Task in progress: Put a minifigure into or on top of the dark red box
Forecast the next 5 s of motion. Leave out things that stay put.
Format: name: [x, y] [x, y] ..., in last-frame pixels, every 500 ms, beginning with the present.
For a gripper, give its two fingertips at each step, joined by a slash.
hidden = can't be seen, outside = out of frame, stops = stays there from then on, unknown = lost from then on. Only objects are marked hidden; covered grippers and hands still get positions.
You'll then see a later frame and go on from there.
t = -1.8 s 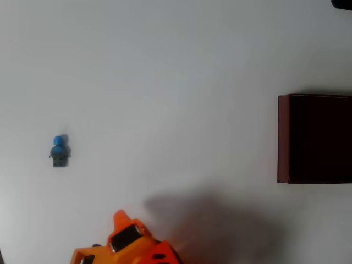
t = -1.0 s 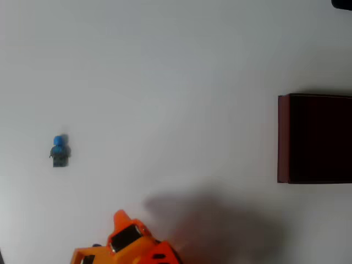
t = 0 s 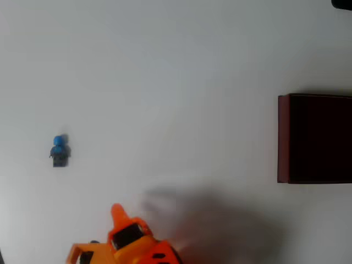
gripper: [121, 212]/[119, 208] [112, 216]/[124, 206] [89, 222]/[108, 217] [76, 214]/[98, 214] [61, 198]/[83, 199] [56, 185]/[78, 185] [52, 176]/[73, 177] [44, 168]/[65, 168] [46, 162]/[63, 161] [48, 160]/[53, 160] [110, 161]/[115, 159]

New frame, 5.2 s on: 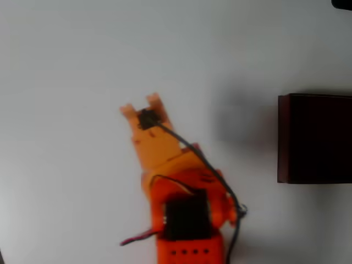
gripper: [165, 157]/[171, 155] [282, 154]/[288, 152] [327, 143]/[339, 140] [287, 146]/[296, 140] [169, 183]/[169, 183] [143, 199]/[143, 199] [131, 208]/[131, 208] [122, 207]/[108, 209] [98, 211]/[90, 206] [108, 225]/[108, 225] [131, 219]/[131, 219]

